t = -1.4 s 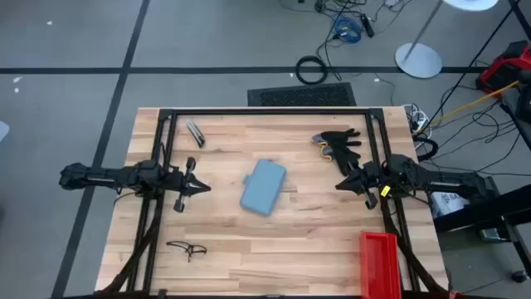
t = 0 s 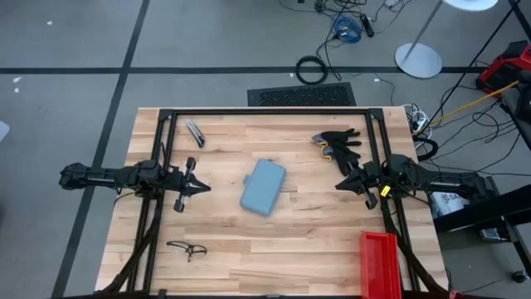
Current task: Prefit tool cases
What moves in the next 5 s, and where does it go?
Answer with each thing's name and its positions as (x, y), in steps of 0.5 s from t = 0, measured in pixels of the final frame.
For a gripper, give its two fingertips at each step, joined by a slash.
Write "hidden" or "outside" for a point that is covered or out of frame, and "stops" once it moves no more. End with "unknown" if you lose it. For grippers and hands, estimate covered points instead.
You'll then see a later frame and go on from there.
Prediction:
robot's left gripper: (211, 190)/(211, 191) (211, 190)/(211, 191) (211, 190)/(211, 191) (211, 190)/(211, 191) (211, 190)/(211, 191) (211, 190)/(211, 191) (211, 190)/(211, 191) (196, 176)/(196, 178) (188, 166)/(188, 167) (208, 157)/(208, 162) (229, 157)/(229, 157)
robot's right gripper: (336, 187)/(336, 187) (336, 187)/(336, 187) (336, 187)/(336, 187) (336, 187)/(336, 187) (336, 187)/(336, 187) (336, 187)/(336, 187) (337, 185)/(337, 185) (350, 175)/(350, 175) (350, 166)/(350, 166) (340, 151)/(340, 146) (302, 155)/(302, 155)

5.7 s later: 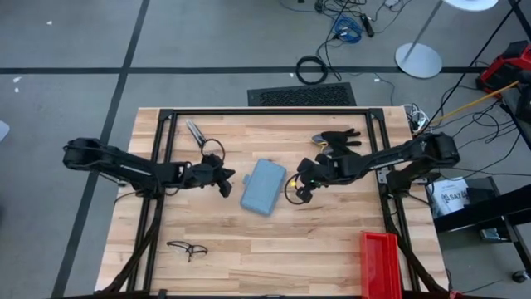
blue-grey tool case: (263, 187) (263, 187) (266, 188) (267, 186) (268, 189) (270, 193) (272, 196) (271, 198) (270, 198) (269, 198) (266, 196)
pink-handled pliers: hidden hidden hidden hidden hidden hidden (272, 183) (269, 182) (267, 182) (266, 182) (261, 179)
pink-handled hammer: hidden hidden hidden hidden hidden hidden (270, 189) (266, 188) (264, 187) (263, 187) (258, 184)
robot's left gripper: (236, 172)/(236, 172) (245, 177)/(245, 177) (255, 177)/(255, 177) (262, 175)/(262, 175) (267, 176)/(267, 176) (275, 189)/(275, 189) (287, 203)/(287, 203) (288, 209)/(288, 209) (255, 167)/(255, 168) (241, 160)/(241, 161) (242, 169)/(242, 169)
robot's right gripper: (300, 179)/(300, 179) (289, 186)/(289, 186) (282, 191)/(282, 191) (282, 191)/(282, 191) (281, 199)/(281, 199) (293, 195)/(293, 195) (301, 195)/(301, 195) (302, 194)/(302, 194) (297, 206)/(297, 206) (296, 229)/(296, 229) (292, 211)/(292, 211)

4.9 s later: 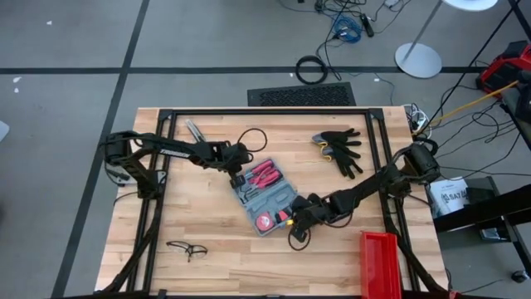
blue-grey tool case: (266, 197) (264, 190) (266, 188) (266, 188) (266, 187) (265, 186) (262, 191) (260, 194) stops
pink-handled pliers: (263, 180) (254, 175) (253, 178) (252, 178) (252, 176) (252, 171) (256, 176) (257, 179) (256, 179) (270, 176) (294, 170)
pink-handled hammer: (260, 185) (253, 180) (255, 184) (254, 184) (254, 182) (253, 175) (254, 181) stops
robot's left gripper: (242, 168)/(242, 168) (238, 173)/(238, 173) (239, 178)/(239, 179) (236, 186)/(236, 187) (234, 203)/(234, 204) (234, 183)/(234, 183) (232, 174)/(233, 174) (230, 161)/(230, 162) (228, 162)/(229, 162) (228, 162)/(228, 163) (226, 169)/(226, 170)
robot's right gripper: (293, 217)/(293, 217) (295, 197)/(295, 197) (304, 179)/(304, 179) (305, 163)/(305, 163) (300, 155)/(300, 155) (296, 182)/(296, 182) (287, 183)/(287, 182) (260, 179)/(261, 172) (255, 185)/(255, 181) (260, 177)/(260, 175) (296, 167)/(297, 165)

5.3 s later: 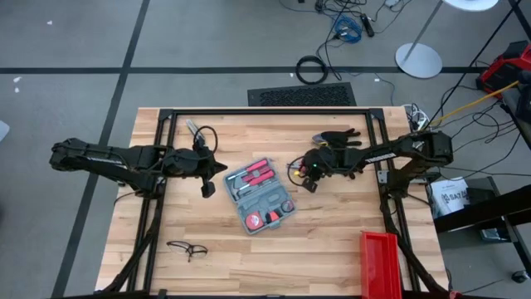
robot's left gripper: (227, 168)/(227, 168) (227, 167)/(227, 168) (226, 170)/(226, 170) (228, 175)/(228, 176) (228, 176)/(228, 176) (235, 179)/(235, 179) (235, 179)/(235, 179) (235, 179)/(235, 179) (231, 172)/(231, 173) (225, 162)/(225, 162) (224, 165)/(224, 165)
robot's right gripper: (304, 172)/(305, 170) (301, 172)/(304, 166) (298, 172)/(301, 166) (270, 182)/(270, 175) (261, 180)/(261, 173) (260, 184)/(260, 177) (259, 182)/(259, 179) (257, 179)/(257, 179) (241, 177)/(241, 171) (230, 182)/(229, 175) (231, 177)/(230, 171)

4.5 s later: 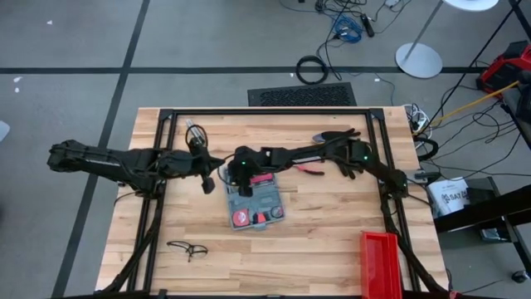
blue-grey tool case: (254, 194) (253, 192) (253, 191) (252, 192) (247, 199) (246, 198) (246, 198) (246, 198) (243, 199) (240, 200) (237, 201)
robot's right gripper: (230, 182)/(229, 175) (231, 177)/(230, 171) (234, 171)/(233, 166) (236, 173)/(236, 172) (234, 171)/(234, 171) (232, 169)/(232, 169) (233, 172)/(232, 168) (234, 172)/(234, 171) (233, 170)/(233, 170) (232, 169)/(232, 169) (234, 166)/(234, 166)

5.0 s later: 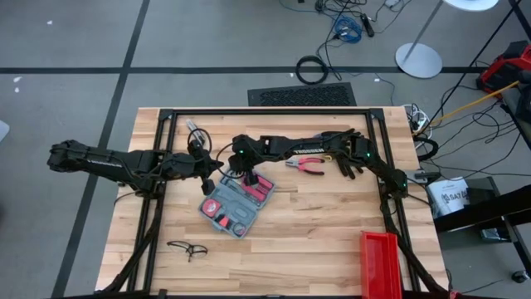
pink-handled hammer: (244, 187) (244, 186) (245, 185) (245, 177) (249, 171) (265, 168) (275, 167) stops
robot's left gripper: (224, 164)/(224, 165) (224, 164)/(224, 164) (224, 164)/(224, 164) (224, 163)/(224, 164) (224, 163)/(224, 164) (221, 167)/(221, 167) (220, 163)/(220, 164) (220, 163)/(220, 164) (223, 161)/(223, 162) (217, 168)/(217, 168) (217, 175)/(218, 175)
robot's right gripper: (234, 166)/(234, 166) (233, 170)/(232, 165) (232, 172)/(231, 168) (233, 170)/(233, 170) (238, 161)/(238, 161) (262, 148)/(262, 148) (278, 149)/(279, 149) (276, 150)/(277, 146) (252, 174)/(253, 169) (246, 184)/(248, 179) (253, 182)/(254, 181)

